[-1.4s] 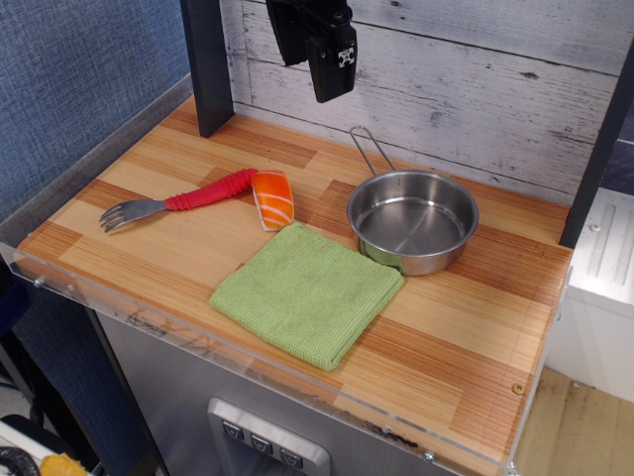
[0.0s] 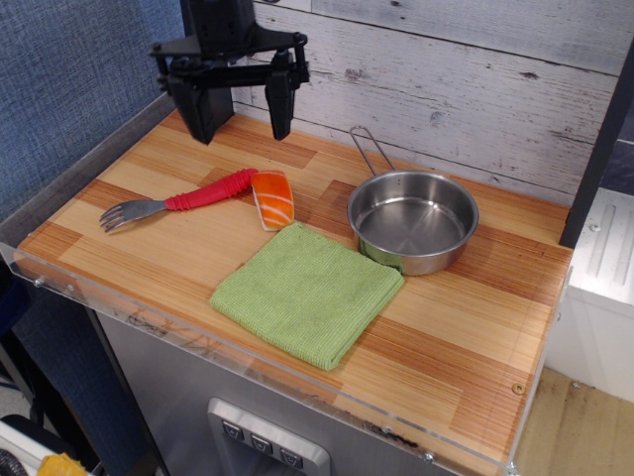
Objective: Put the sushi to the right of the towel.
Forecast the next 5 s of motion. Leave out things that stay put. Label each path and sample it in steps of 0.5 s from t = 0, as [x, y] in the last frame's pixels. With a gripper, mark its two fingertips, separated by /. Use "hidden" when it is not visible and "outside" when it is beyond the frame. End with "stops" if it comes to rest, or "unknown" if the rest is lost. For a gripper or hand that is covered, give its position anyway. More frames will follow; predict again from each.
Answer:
orange salmon sushi: [273, 200] [273, 200] [273, 200] [268, 203] [262, 205] [248, 184] [230, 146] [284, 128] [346, 155] [372, 217] [399, 280]
black robot gripper: [204, 143]/[280, 139] [201, 177]/[275, 164] [207, 205]/[278, 192] [220, 212]/[281, 202] [233, 219]/[283, 211] [226, 199]/[275, 193] [207, 161]/[261, 157] [261, 137]/[318, 145] [324, 158]/[378, 180] [353, 217]/[404, 246] [381, 276]/[429, 312]

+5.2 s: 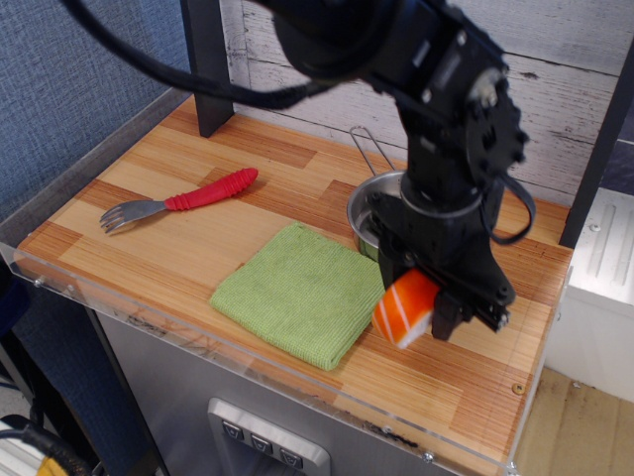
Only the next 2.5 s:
orange salmon sushi: [410, 304] [420, 335] [423, 348] [428, 348] stops
black robot gripper: [392, 299]/[440, 338] [403, 328]/[447, 368] [402, 339]/[451, 384] [400, 326]/[460, 381] [398, 288]/[463, 337] [386, 196]/[453, 242]

